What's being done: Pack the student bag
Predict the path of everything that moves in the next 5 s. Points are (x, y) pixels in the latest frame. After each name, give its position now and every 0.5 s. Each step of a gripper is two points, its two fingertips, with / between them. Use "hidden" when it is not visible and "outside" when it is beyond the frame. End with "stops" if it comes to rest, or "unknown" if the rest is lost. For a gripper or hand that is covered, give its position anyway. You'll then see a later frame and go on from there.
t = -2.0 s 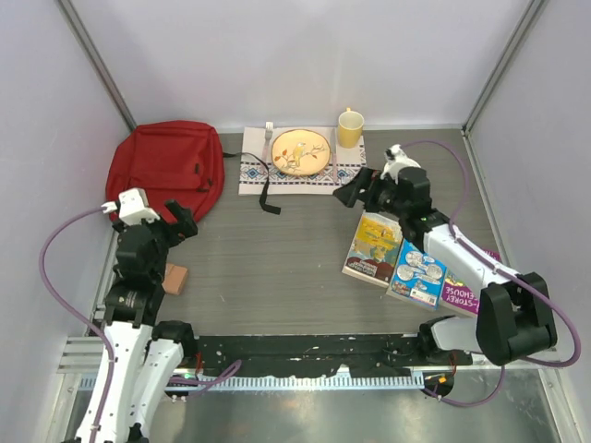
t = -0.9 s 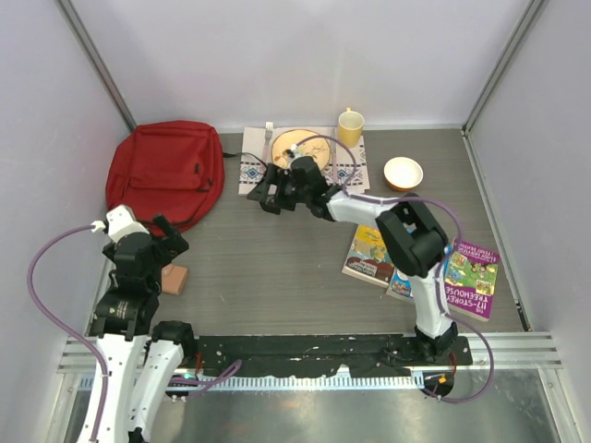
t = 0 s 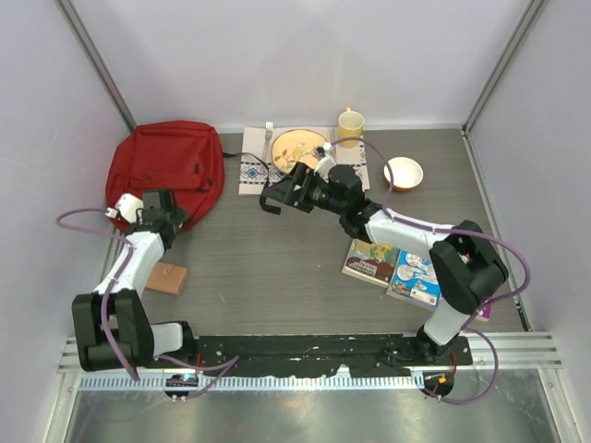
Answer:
red backpack: (166, 174) (166, 174) (169, 180) (186, 183) (196, 190) (199, 202) (203, 213) (213, 224) (215, 222) (235, 202) (295, 170)
robot's left gripper: (161, 247)/(177, 220) (163, 234)/(176, 210) (177, 219)/(177, 219) (179, 187)/(179, 187) (185, 192)/(185, 192) (191, 198)/(191, 198) (202, 215)/(202, 215) (213, 228)/(213, 228) (213, 227)/(213, 227) (214, 203)/(214, 203) (280, 160)/(280, 160)
robot's right gripper: (263, 192)/(278, 199) (273, 184)/(286, 190) (288, 179)/(300, 188) (286, 186)/(297, 196) (284, 191)/(294, 203) (283, 190)/(293, 204) (264, 204)/(273, 220) (255, 203)/(259, 222) (255, 212)/(255, 212) (275, 186)/(275, 186) (333, 167)/(333, 168)

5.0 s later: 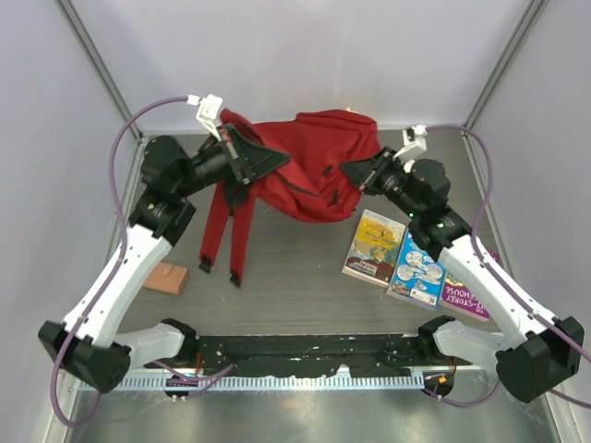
red backpack: (301, 167) (318, 201) (318, 229) (292, 242) (278, 245) (277, 246) (277, 246) (276, 243) (311, 224) (330, 220) (332, 221)
robot's left gripper: (289, 156)/(289, 156) (350, 150)/(351, 150) (292, 239)/(292, 239) (251, 261)/(256, 259) (233, 271)/(252, 260) (212, 276)/(233, 263) (238, 257)/(261, 248) (261, 265)/(282, 257) (284, 269)/(302, 261) (311, 257)/(330, 249) (315, 261)/(330, 255)
robot's right gripper: (343, 164)/(344, 165) (391, 158)/(392, 159) (348, 226)/(349, 227) (327, 253)/(330, 254) (324, 258)/(341, 264) (336, 244)/(357, 253) (327, 254)/(348, 262) (330, 246)/(330, 246) (357, 223)/(357, 223) (376, 242)/(376, 242) (375, 244)/(375, 244)

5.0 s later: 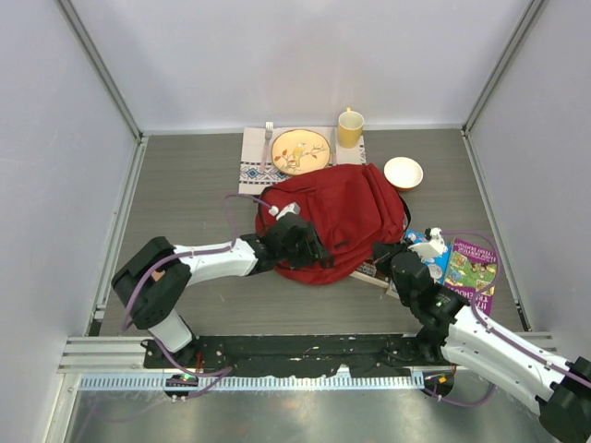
red backpack: (332, 221) (332, 221) (332, 221) (331, 220) (328, 219) (324, 220) stops
robot's left gripper: (316, 262)/(329, 256) (326, 257)/(332, 255) (327, 261)/(329, 261) (322, 261)/(322, 261) (291, 263)/(291, 263) (276, 265)/(276, 265) (286, 271)/(286, 271) (294, 269)/(294, 269) stops
robot's right gripper: (375, 244)/(375, 244) (375, 244)/(375, 244) (375, 245)/(375, 245) (375, 246)/(375, 246) (376, 240)/(376, 240) (357, 229)/(373, 239) (351, 246)/(366, 258) (315, 264)/(328, 280) (316, 262)/(324, 282) (314, 263)/(321, 284) (311, 272)/(312, 272)

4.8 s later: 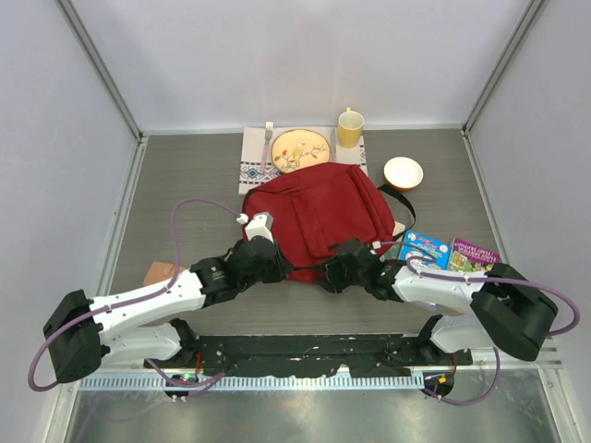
red backpack: (319, 221) (320, 221) (320, 225) (320, 230) (317, 233) (318, 235) (318, 236) (319, 237) (321, 239) (323, 243) (321, 249)
robot's left gripper: (293, 266)/(293, 266) (286, 264)/(286, 264) (259, 262)/(259, 262) (257, 271)/(257, 271) (270, 283)/(270, 283) (286, 291)/(286, 291) (287, 288)/(287, 288) (284, 287)/(284, 287) (282, 286)/(282, 286) (260, 286)/(260, 286) (278, 302)/(278, 302)
robot's right gripper: (311, 268)/(314, 277) (316, 265)/(316, 265) (334, 262)/(334, 262) (330, 266)/(330, 266) (320, 259)/(341, 257) (324, 286)/(340, 299) (295, 294)/(307, 312) (302, 284)/(308, 302) (306, 284)/(306, 284) (345, 284)/(346, 285) (345, 302)/(347, 302)

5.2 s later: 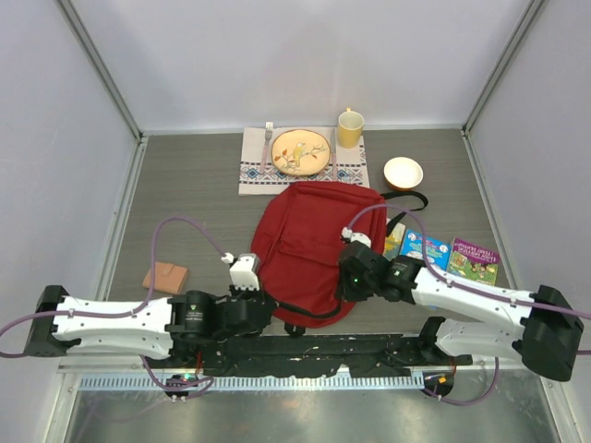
red backpack: (318, 250) (290, 250) (282, 251) (283, 251) (283, 251) (285, 249) (290, 246) stops
robot's left gripper: (276, 304)/(276, 304) (287, 312)/(287, 312) (290, 305)/(290, 305) (290, 301)/(290, 301) (295, 301)/(295, 301) (286, 300)/(286, 300) (255, 292)/(255, 292) (246, 276)/(246, 276) (247, 277)/(247, 277) (263, 275)/(263, 275) (258, 274)/(258, 274)
robot's right gripper: (337, 295)/(338, 295) (325, 281)/(326, 281) (327, 268)/(344, 268) (334, 282)/(348, 292) (311, 293)/(324, 306) (322, 284)/(323, 284) (338, 279)/(338, 279) (341, 279)/(342, 280) (336, 279)/(349, 288) (319, 274)/(327, 291) (288, 290)/(299, 310)

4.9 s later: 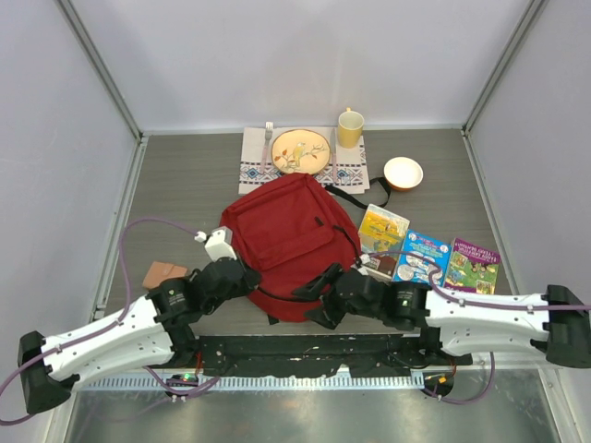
red backpack: (290, 247) (290, 247) (291, 248) (289, 250) (289, 251) (289, 251) (288, 251) (283, 249) (272, 241) (266, 237) (266, 237)
robot's left gripper: (260, 274)/(260, 274) (257, 274)/(257, 274) (248, 274)/(248, 274) (239, 274)/(239, 274) (221, 266)/(239, 259) (224, 264)/(245, 258) (228, 265)/(252, 259) (223, 265)/(251, 257) (223, 266)/(253, 258) (261, 243)/(292, 238) (313, 235)/(344, 237)
robot's right gripper: (293, 292)/(303, 312) (276, 293)/(282, 303) (291, 301)/(291, 301) (296, 302)/(296, 303) (290, 291)/(302, 307) (326, 259)/(347, 270) (353, 259)/(381, 272) (324, 266)/(334, 270) (305, 244)/(329, 250) (390, 221)/(417, 239) (437, 239)/(458, 267)

